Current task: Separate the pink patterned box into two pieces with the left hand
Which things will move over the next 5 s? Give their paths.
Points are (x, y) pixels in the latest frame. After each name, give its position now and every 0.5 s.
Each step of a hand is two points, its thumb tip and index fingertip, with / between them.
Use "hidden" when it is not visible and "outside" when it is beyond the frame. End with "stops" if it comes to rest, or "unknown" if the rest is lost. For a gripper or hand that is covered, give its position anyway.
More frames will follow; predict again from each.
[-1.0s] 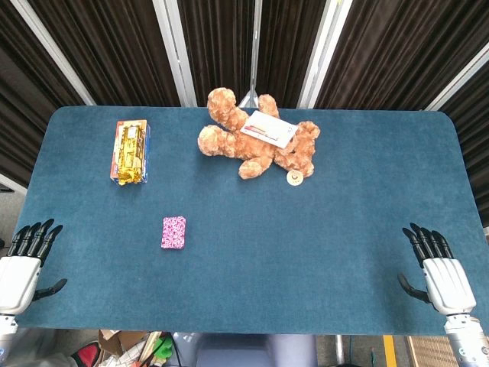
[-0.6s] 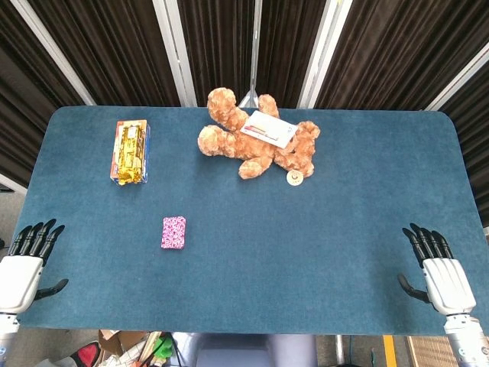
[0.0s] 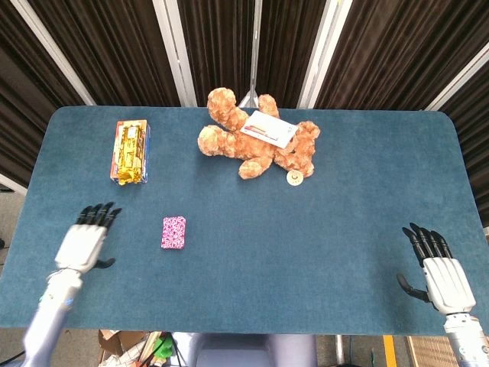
pink patterned card stack: (173, 232) (173, 232) (173, 232) (175, 232) (172, 231) (145, 235) (140, 241) stops
left robot hand: (115, 260)/(121, 209) (164, 254)/(172, 214) (166, 251)/(173, 210) (170, 251)/(178, 212) (168, 250)/(175, 211) (140, 254)/(148, 214) (131, 259)/(140, 219) (139, 257)/(148, 212) (159, 255)/(167, 213) (171, 251)/(180, 212) (173, 251)/(181, 212)

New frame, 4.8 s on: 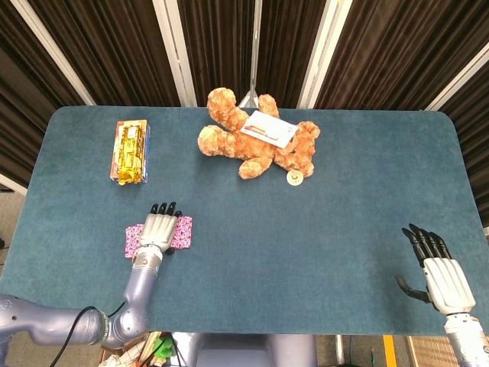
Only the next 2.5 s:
pink patterned card stack: (177, 232) (179, 233) (184, 236) (204, 246) (212, 241) (213, 240)
left robot hand: (173, 250)/(181, 212) (173, 251)/(182, 213) (177, 255)/(186, 216) (194, 263)/(207, 225) (202, 263)/(214, 219) (169, 261)/(182, 210)

